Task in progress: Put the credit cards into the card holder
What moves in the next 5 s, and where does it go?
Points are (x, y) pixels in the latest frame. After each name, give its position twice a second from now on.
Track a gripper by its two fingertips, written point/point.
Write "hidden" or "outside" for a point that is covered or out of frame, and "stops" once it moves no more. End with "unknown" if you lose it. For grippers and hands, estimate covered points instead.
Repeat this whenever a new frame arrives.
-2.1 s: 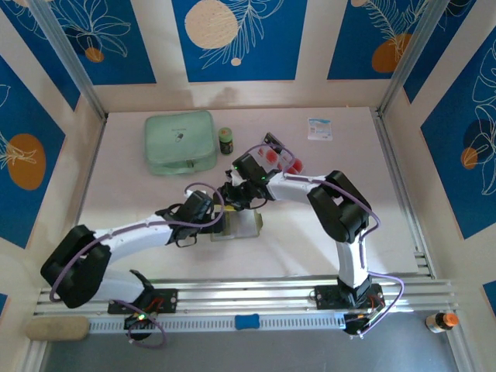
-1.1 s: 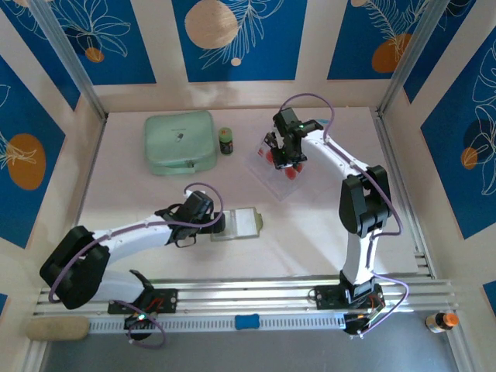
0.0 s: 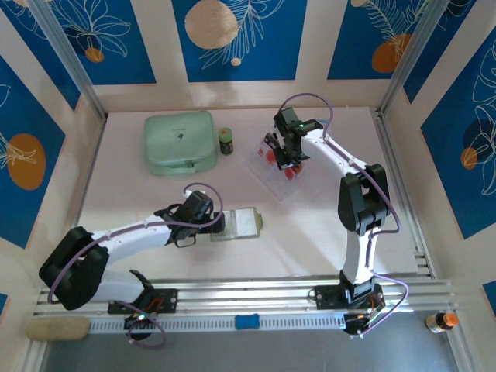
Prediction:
white credit card with red circle: (288, 170) (288, 169) (264, 191) (241, 212) (236, 212) (236, 216) (235, 216) (234, 217) (234, 219) (234, 221) (234, 223)
robot's right gripper: (289, 163)/(289, 163) (287, 161)/(287, 161) (274, 159)/(274, 159) (248, 205)/(248, 205) (243, 206)/(243, 206) (242, 210)/(242, 210) (242, 211)/(242, 211) (242, 211)/(242, 211) (242, 212)/(242, 212) (243, 216)/(243, 216) (244, 219)/(244, 219)

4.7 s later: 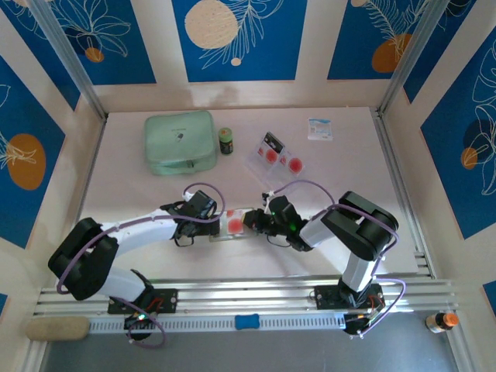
white credit card with red circle: (234, 222) (234, 224) (233, 225) (229, 225) (223, 225) (222, 225) (222, 225) (218, 226) stops
robot's left gripper: (184, 226)/(211, 225) (184, 226)/(211, 225) (184, 226)/(211, 225) (184, 226)/(211, 226) (181, 224)/(208, 222) (169, 228)/(196, 223) (172, 230)/(199, 226) stops
robot's right gripper: (244, 218)/(244, 218) (244, 220)/(244, 220) (244, 221)/(244, 221) (238, 220)/(238, 220) (228, 221)/(234, 222) (229, 211)/(230, 211) (228, 220)/(228, 220) (221, 223)/(221, 223) (226, 219)/(226, 219) (229, 224)/(229, 224) (225, 225)/(225, 225)

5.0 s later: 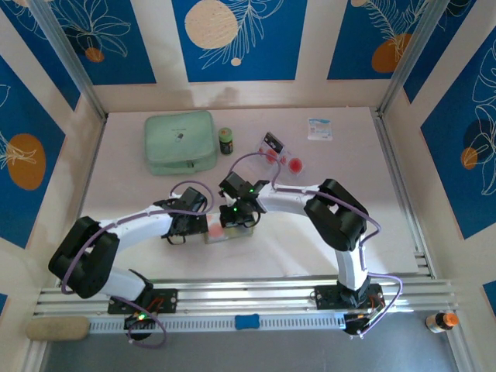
robot's left gripper: (172, 230)/(199, 226) (171, 229)/(199, 225) (171, 224)/(198, 218) (187, 214)/(212, 208) (192, 213)/(216, 206) (196, 216)/(219, 208) (200, 217)/(223, 210) (202, 217)/(226, 210) (210, 211)/(232, 204) (219, 201)/(238, 192) (220, 201)/(238, 192)
robot's right gripper: (225, 225)/(225, 225) (225, 225)/(225, 225) (230, 220)/(230, 220) (243, 217)/(243, 217) (241, 218)/(241, 218) (244, 221)/(244, 221) (243, 221)/(243, 221) (242, 221)/(242, 221) (242, 221)/(242, 221) (244, 220)/(244, 220) (252, 212)/(260, 212)

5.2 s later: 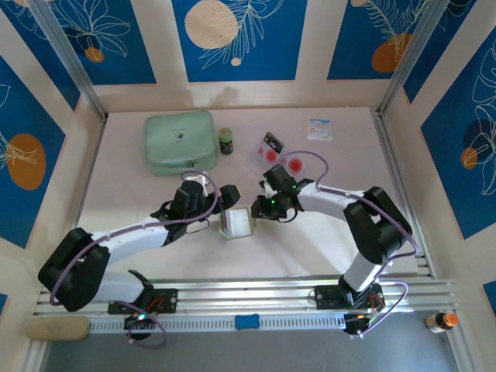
robot's left gripper: (220, 201)/(238, 192) (241, 197)/(259, 189) (246, 210)/(263, 203) (245, 199)/(263, 192) (215, 178)/(234, 169) (190, 195)/(216, 193) (199, 201)/(225, 205) (209, 209)/(235, 214) (211, 211)/(236, 217) stops
robot's right gripper: (255, 215)/(260, 216) (263, 213)/(271, 215) (280, 208)/(288, 211) (271, 212)/(278, 214) (235, 217)/(241, 217) (242, 221)/(244, 221) (250, 226)/(251, 226) (250, 226)/(250, 226) (250, 226)/(250, 226) (254, 220)/(254, 220) (253, 213)/(259, 214)

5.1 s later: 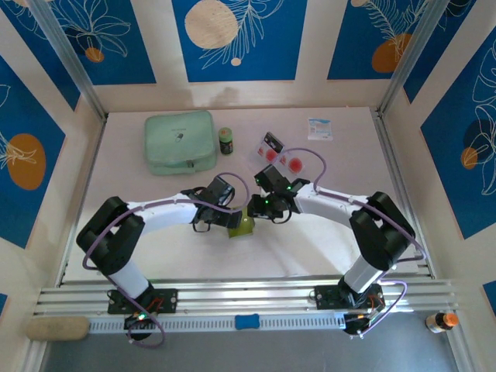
robot's left gripper: (209, 213)/(234, 220) (209, 213)/(234, 219) (209, 213)/(234, 220) (209, 213)/(234, 220) (210, 213)/(234, 220) (210, 213)/(234, 220) (209, 214)/(234, 220) (206, 214)/(232, 220) (203, 214)/(229, 218) (202, 211)/(228, 215) (188, 187)/(215, 187)
robot's right gripper: (252, 213)/(258, 213) (255, 213)/(256, 213) (255, 213)/(255, 213) (253, 214)/(253, 214) (250, 214)/(250, 214) (246, 217)/(246, 217) (246, 217)/(246, 217) (245, 218)/(245, 218) (245, 218)/(245, 218) (246, 225)/(250, 226) (267, 199)/(278, 203)

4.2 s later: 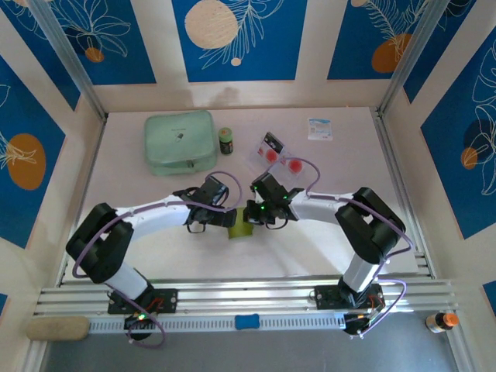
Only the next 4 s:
robot's left gripper: (203, 213)/(229, 218) (200, 206)/(226, 209) (174, 177)/(202, 174) (136, 169)/(166, 164) (124, 181)/(152, 175) (143, 180)/(170, 180) (150, 176)/(176, 179) stops
robot's right gripper: (246, 219)/(246, 219) (249, 222)/(258, 224) (283, 188)/(300, 194) (326, 171)/(353, 182) (340, 170)/(367, 180) (329, 174)/(356, 179) (328, 173)/(351, 175) (309, 179)/(333, 176) (313, 170)/(338, 169)

